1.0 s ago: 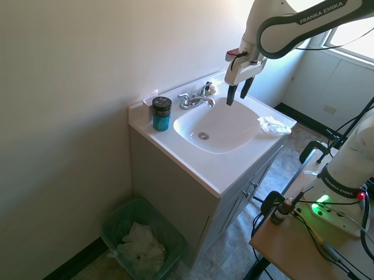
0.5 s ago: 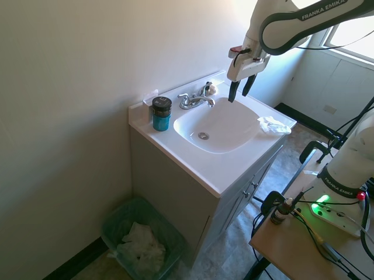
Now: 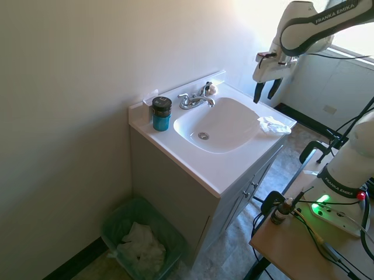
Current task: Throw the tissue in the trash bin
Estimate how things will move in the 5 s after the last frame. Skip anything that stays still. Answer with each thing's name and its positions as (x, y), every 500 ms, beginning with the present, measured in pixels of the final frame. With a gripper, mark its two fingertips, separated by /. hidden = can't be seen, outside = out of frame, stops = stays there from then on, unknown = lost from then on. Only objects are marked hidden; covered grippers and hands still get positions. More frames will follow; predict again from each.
crumpled white tissue: (273, 125) (273, 125) (273, 125) (274, 125) (276, 125) (275, 124) (274, 124) (274, 114) (264, 98) (233, 97) (186, 127)
robot gripper: (255, 103)/(269, 99) (269, 109)/(282, 107) (270, 116)/(282, 112) (269, 123)/(281, 118) (268, 127)/(279, 120) (269, 126)/(275, 121) (270, 125)/(273, 123) (271, 113)/(273, 112) (259, 95)/(261, 95) (226, 94)/(229, 93) (176, 125)/(178, 124)

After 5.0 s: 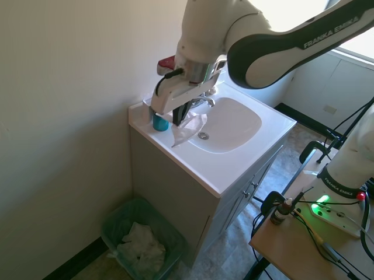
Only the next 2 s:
crumpled white tissue: (186, 127) (166, 159) (155, 172) (145, 230) (141, 246)
robot gripper: (176, 125)/(178, 124) (155, 159)/(157, 157) (144, 174)/(147, 171) (141, 174)/(151, 168) (140, 163)/(158, 151)

